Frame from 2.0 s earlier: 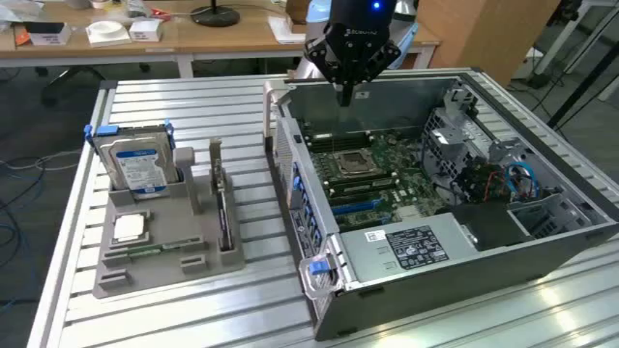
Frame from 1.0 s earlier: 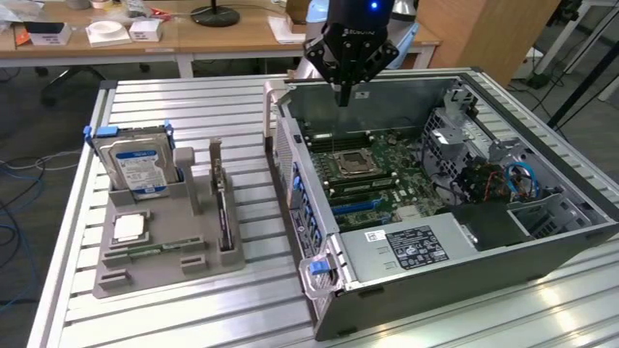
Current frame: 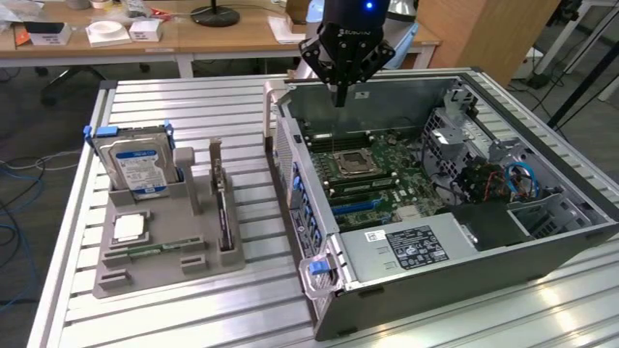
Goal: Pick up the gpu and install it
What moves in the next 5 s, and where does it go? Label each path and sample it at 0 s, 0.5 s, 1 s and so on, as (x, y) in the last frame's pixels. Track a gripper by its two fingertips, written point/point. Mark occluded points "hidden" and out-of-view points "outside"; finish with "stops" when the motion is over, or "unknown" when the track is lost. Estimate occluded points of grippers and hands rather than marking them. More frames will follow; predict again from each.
gripper: (336, 105)/(336, 105) (334, 105)/(334, 105) (331, 105)/(331, 105) (329, 106)/(329, 106) (327, 106)/(326, 106) (324, 106)/(324, 106) (322, 107)/(321, 107) (319, 107)/(319, 107) (317, 107)/(316, 107) (314, 107)/(314, 107) (312, 108)/(311, 108)

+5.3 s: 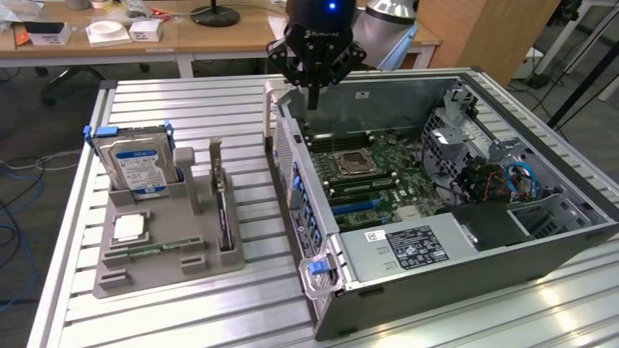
gripper: (310, 108)/(309, 108) (307, 108)/(307, 108) (304, 108)/(304, 108) (301, 109)/(300, 109) (296, 109)/(296, 109) (292, 110)/(291, 110) (288, 110)/(287, 110) (284, 111)/(284, 111) (280, 111)/(280, 111) (277, 111)/(277, 111) (274, 112)/(273, 112)

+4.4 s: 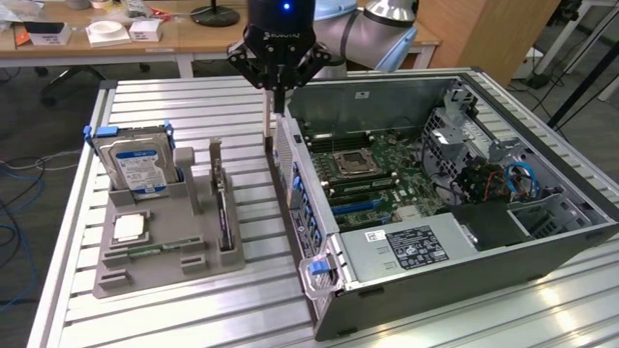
gripper: (278, 111)/(277, 111) (274, 111)/(274, 111) (271, 112)/(270, 112) (266, 112)/(266, 112) (262, 113)/(262, 113) (259, 113)/(258, 113) (255, 113)/(254, 113) (251, 114)/(251, 114) (248, 114)/(247, 114) (244, 114)/(244, 114) (241, 115)/(240, 115)

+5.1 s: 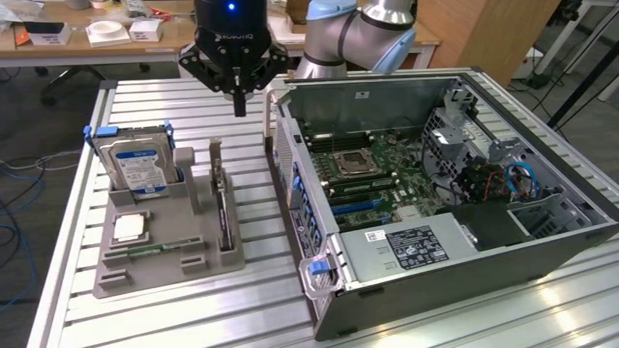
gripper: (240, 115)/(239, 115) (237, 115)/(236, 115) (233, 115)/(233, 115) (229, 116)/(229, 116) (225, 116)/(225, 116) (221, 116)/(221, 117) (216, 117)/(216, 117) (212, 117)/(212, 117) stops

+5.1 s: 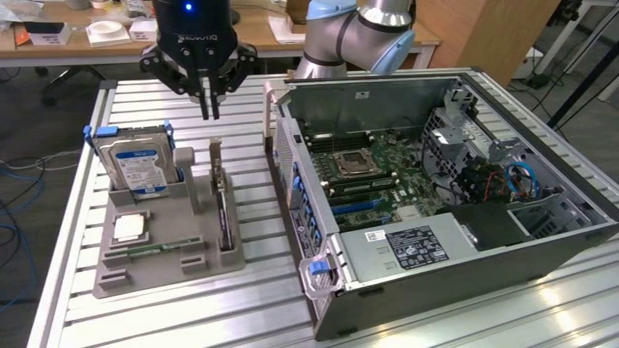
gripper: (213, 117)/(210, 118) (222, 117)/(201, 118) (225, 116)/(197, 117) (228, 116)/(199, 117) (229, 117)/(200, 118) stops

